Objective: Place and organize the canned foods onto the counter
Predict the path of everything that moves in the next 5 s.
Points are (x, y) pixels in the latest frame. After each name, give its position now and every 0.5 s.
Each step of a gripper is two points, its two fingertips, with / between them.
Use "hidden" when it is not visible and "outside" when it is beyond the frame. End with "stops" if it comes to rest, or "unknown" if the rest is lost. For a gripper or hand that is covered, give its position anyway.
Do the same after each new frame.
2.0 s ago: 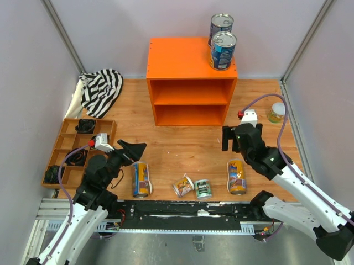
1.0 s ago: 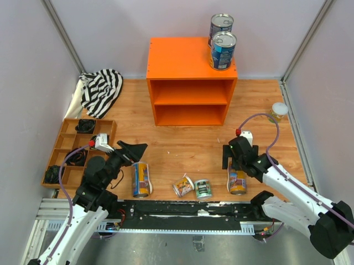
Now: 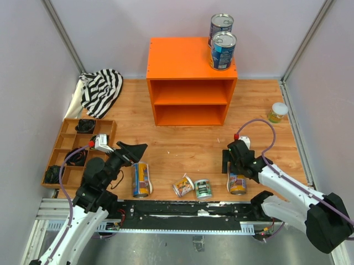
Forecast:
tall yellow can with white lid: (237, 177) (234, 175) (229, 172) (222, 167) (201, 159) (179, 152) (163, 150) stops
robot's left gripper: (136, 148)/(146, 144) (135, 148)/(146, 145) (136, 149)/(146, 145) (137, 149)/(147, 145) (137, 149)/(147, 145) (139, 147)/(150, 145) (141, 146)/(152, 147) (145, 147)/(155, 150) (145, 147)/(156, 150) (147, 148)/(158, 152) (152, 150)/(166, 156)
robot's right gripper: (225, 168)/(243, 169) (225, 167)/(239, 168) (221, 161)/(234, 160) (214, 158)/(226, 155) (194, 146)/(206, 140) (171, 150)/(181, 140) (155, 151)/(164, 140) (153, 151)/(163, 139) (152, 153)/(165, 138) (163, 160)/(178, 145) (185, 150)/(203, 139)

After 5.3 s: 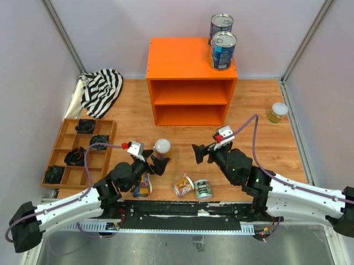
tall yellow can with white lid: (163, 151) (163, 151) (163, 151) (165, 152) (168, 152) (166, 153) (166, 151) (168, 144) (172, 136) (179, 130) (186, 121)
orange shelf unit: (192, 81) (192, 81) (192, 81) (192, 81) (192, 81) (192, 81) (192, 81) (193, 84) (195, 89) (195, 95) (196, 100)
blue tin can: (223, 51) (223, 51) (223, 51) (223, 51) (223, 51) (223, 51) (223, 51) (225, 54) (228, 61) (230, 69) (231, 75)
blue tin can: (221, 32) (221, 32) (221, 32) (221, 32) (221, 32) (221, 32) (221, 32) (222, 35) (225, 40) (228, 48) (230, 53)
robot's left gripper: (153, 150)/(169, 157) (154, 147)/(171, 154) (157, 146)/(173, 154) (160, 144)/(174, 152) (162, 145)/(174, 152) (161, 146)/(172, 154) (159, 145)/(170, 152) (161, 136)/(173, 144) (164, 127)/(177, 136) (172, 120)/(185, 131) (180, 110)/(194, 123)
robot's right gripper: (193, 144)/(212, 135) (211, 126)/(231, 123) (215, 110)/(234, 109) (217, 99)/(234, 99) (219, 94)/(230, 94) (225, 92)/(229, 92) (224, 92)/(228, 92) (226, 96)/(230, 95) (229, 102)/(233, 102) (230, 112)/(234, 111) (231, 117)/(235, 116)

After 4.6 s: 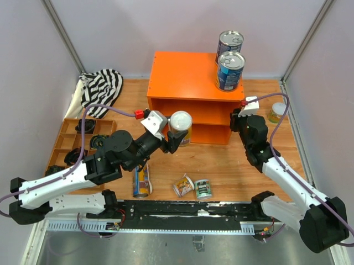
tall yellow can with white lid: (181, 128) (187, 118) (196, 103) (201, 88) (194, 75) (196, 68) (202, 64) (204, 61) (203, 58) stops
blue tin can: (230, 71) (232, 76) stops
robot's left gripper: (174, 118)/(187, 129) (181, 106)/(195, 120) (186, 88)/(203, 103) (191, 72)/(208, 85) (186, 59)/(202, 69) (190, 55)/(204, 64) (196, 49)/(209, 57) (198, 47)/(211, 56) (196, 44)/(209, 52) (195, 41)/(211, 52) (188, 36)/(209, 48)
robot's right gripper: (230, 113)/(234, 113) (231, 118)/(235, 117) (232, 119)/(236, 119) (232, 120)/(236, 119) (228, 121)/(236, 119) (220, 122)/(237, 119) (223, 125)/(241, 123) (226, 130)/(243, 127) (225, 133)/(243, 130) stops

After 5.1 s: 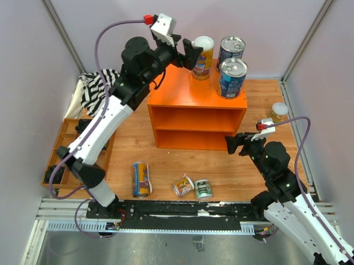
tall yellow and blue can: (141, 179) (141, 179) (141, 179) (141, 179) (141, 179) (141, 179) (141, 179) (142, 179) (145, 173) (152, 163) (159, 164)
robot's left gripper: (179, 37)/(201, 47) (142, 75)/(163, 77) (125, 132)/(144, 128) (126, 154)/(145, 149) (131, 166)/(150, 160) (131, 170)/(150, 164) (131, 174)/(150, 167) (134, 176)/(149, 171) (138, 171)/(152, 167) (142, 157)/(155, 155) (154, 161)/(168, 163)
robot's right gripper: (226, 136)/(243, 133) (229, 138)/(248, 135) (229, 139)/(247, 136) (229, 140)/(247, 138) (227, 141)/(244, 139) (224, 141)/(241, 139) (224, 141)/(240, 138) stops

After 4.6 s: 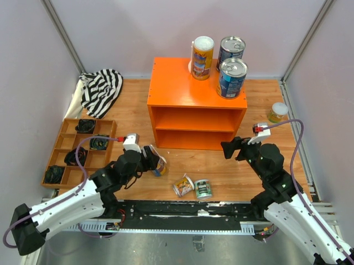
tall yellow and blue can: (154, 162) (161, 165) (163, 167) (165, 167) (164, 167) (163, 169) (166, 169) (171, 161) (176, 144) (184, 117) (192, 100)
robot's left gripper: (145, 157)/(158, 156) (155, 161)/(169, 164) (156, 161)/(170, 166) (158, 160)/(173, 166) (157, 160)/(172, 166) (155, 161)/(169, 167) (162, 160)/(177, 169) (165, 152)/(181, 161) (168, 132)/(188, 144) (176, 101)/(198, 113) (190, 78)/(210, 90)

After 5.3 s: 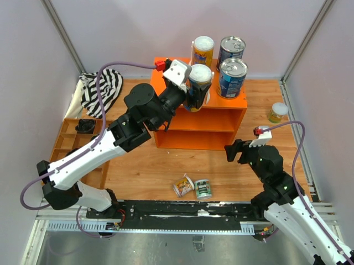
tall yellow and blue can: (197, 88) (195, 79) (197, 77) (199, 77) stops
robot's left gripper: (193, 70)/(210, 82) (189, 61)/(205, 70) (193, 60)/(208, 69) (195, 63)/(210, 72) (196, 62)/(210, 72) (192, 57)/(212, 71) (173, 55)/(195, 69) (168, 113)/(186, 129) (176, 150)/(191, 166) (180, 164)/(192, 181) (179, 172)/(190, 189)

